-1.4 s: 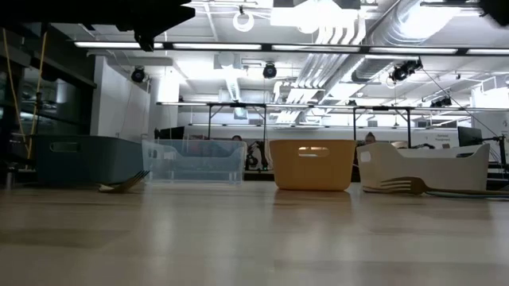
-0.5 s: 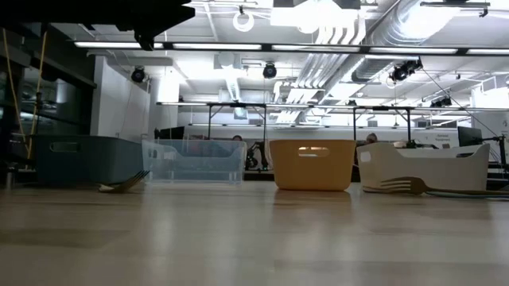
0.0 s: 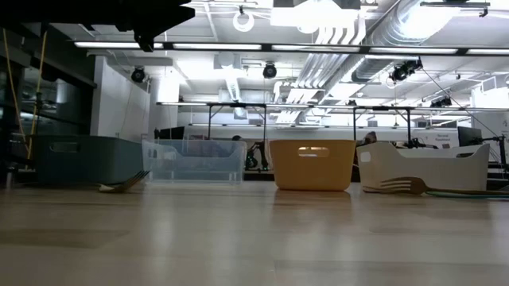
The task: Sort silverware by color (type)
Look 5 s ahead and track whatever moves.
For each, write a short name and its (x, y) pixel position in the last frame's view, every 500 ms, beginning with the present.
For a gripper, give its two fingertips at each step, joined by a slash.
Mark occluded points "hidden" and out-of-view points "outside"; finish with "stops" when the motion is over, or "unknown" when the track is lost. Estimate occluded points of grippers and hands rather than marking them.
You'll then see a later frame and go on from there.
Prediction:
wooden-handled fork: hidden hidden (503, 215) (503, 215) (497, 207) (417, 121) (254, 35) (225, 60) (219, 65) (216, 70) (194, 71)
robot's left gripper: (194, 11)/outside (194, 11)/outside (194, 11)/outside (194, 11)/outside (194, 11)/outside (194, 11)/outside (193, 6)/outside (203, 18)/(199, 5) (225, 20)/(224, 8) (225, 24)/(225, 19) (182, 29)/(182, 25)
robot's right gripper: outside outside outside outside outside (433, 119)/(430, 121) (235, 9)/(236, 14) (207, 36)/(209, 39) (209, 44)/(210, 47) (208, 45)/(211, 50) (230, 62)/(237, 69)

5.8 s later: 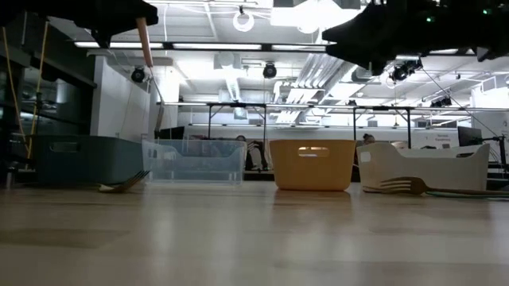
wooden-handled fork: (151, 69) (153, 66) (165, 54) hidden hidden hidden hidden hidden hidden hidden hidden
dark blue bin: (88, 160) (88, 160) (88, 160) (85, 160) (81, 160) stops
robot's left gripper: (157, 16)/(156, 12) (157, 13)/(157, 8) (172, 22)/(175, 20) (139, 85)/(143, 85) (129, 121)/(132, 122) (118, 129)/(125, 132) (156, 95)/(166, 90) (185, 42)/(184, 24) (174, 30)/(169, 15) stops
robot's right gripper: (322, 36)/(324, 49) (325, 32)/(325, 47) (324, 30)/(325, 45) (324, 30)/(325, 44) (324, 30)/(325, 45) (324, 30)/(325, 45) (324, 30)/(325, 44) (325, 29)/(325, 43) (326, 25)/(324, 39) stops

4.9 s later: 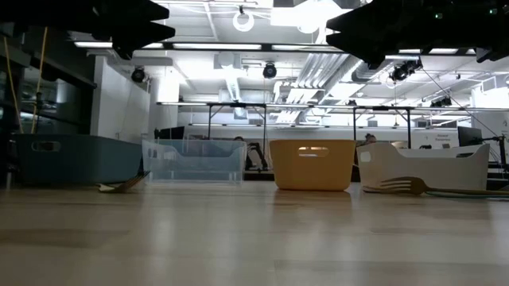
wooden-handled fork: hidden hidden hidden hidden hidden hidden hidden hidden (12, 196) (15, 195) (25, 180)
robot's left gripper: (174, 31)/(169, 15) (174, 31)/(169, 15) (170, 0)/outside (55, 63)/outside outside outside outside outside outside outside outside

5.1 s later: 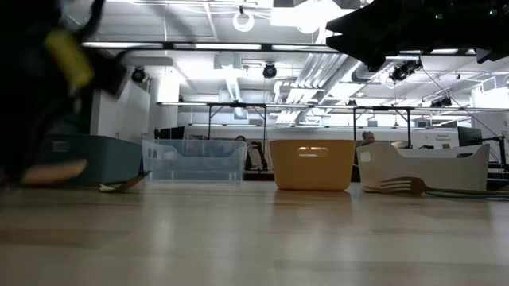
wooden-handled fork: (28, 176) (137, 77) (216, 52) (216, 51) (216, 51) (216, 52) (166, 75) (131, 108) (103, 135) hidden hidden
robot's left gripper: (24, 177)/(18, 178) (202, 4)/outside (217, 18)/(217, 13) (215, 10)/(214, 5) (215, 10)/(214, 5) (215, 16)/(216, 12) (157, 66)/(160, 66) (126, 117)/(129, 117) (117, 130)/(123, 131) (169, 89)/(177, 84) (194, 28)/(190, 11)
robot's right gripper: (326, 27)/(324, 41) (326, 25)/(324, 40) (334, 5)/(325, 26) (334, 3)/(325, 24) (334, 3)/(325, 24) (334, 3)/(325, 24) (334, 4)/(325, 25) (334, 4)/(325, 25) (334, 5)/(325, 25) (334, 5)/(325, 26) (334, 9)/(325, 30)

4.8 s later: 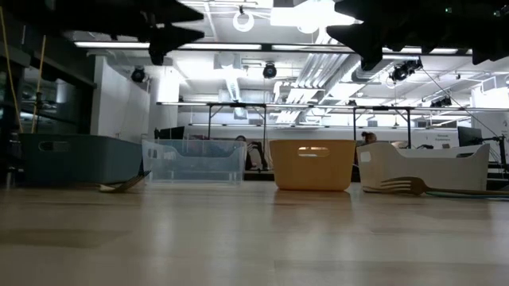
gold fork: (444, 189) (444, 189) (444, 189) (444, 189) (444, 189) (444, 189) (444, 189) (443, 185) (438, 163) (409, 133) (338, 87)
robot's left gripper: (203, 34)/(203, 19) (191, 23)/(186, 6) (190, 20)/(184, 3) stops
robot's right gripper: (334, 9)/(325, 30) (329, 14)/(324, 33) (328, 18)/(324, 35) (328, 18)/(324, 35) (322, 60)/(323, 75) (400, 147)/(401, 145) (408, 181)/(402, 174) (410, 190)/(407, 185) (408, 183)/(408, 182) (377, 113)/(377, 113) (283, 14)/(283, 15)

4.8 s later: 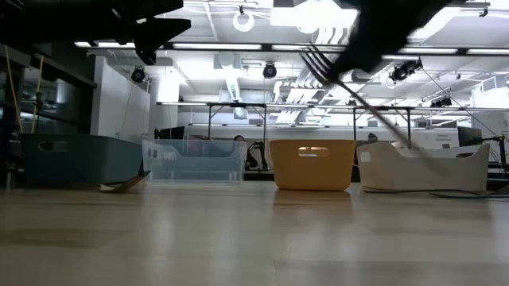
gold fork: (368, 107) (292, 56) (268, 51) (251, 44) (247, 42) (224, 39) (186, 33) (180, 33) stops
robot's left gripper: (190, 22)/(183, 5) (190, 21)/(183, 4) (209, 31)/(205, 16) (246, 39)/(245, 25) (259, 38)/(260, 33) (253, 47)/(253, 46) (197, 26)/(197, 25) (191, 24)/(190, 22) stops
robot's right gripper: (320, 72)/(320, 73) (279, 2)/(279, 2) outside outside outside outside (310, 34)/(312, 41) (332, 24)/(330, 35) stops

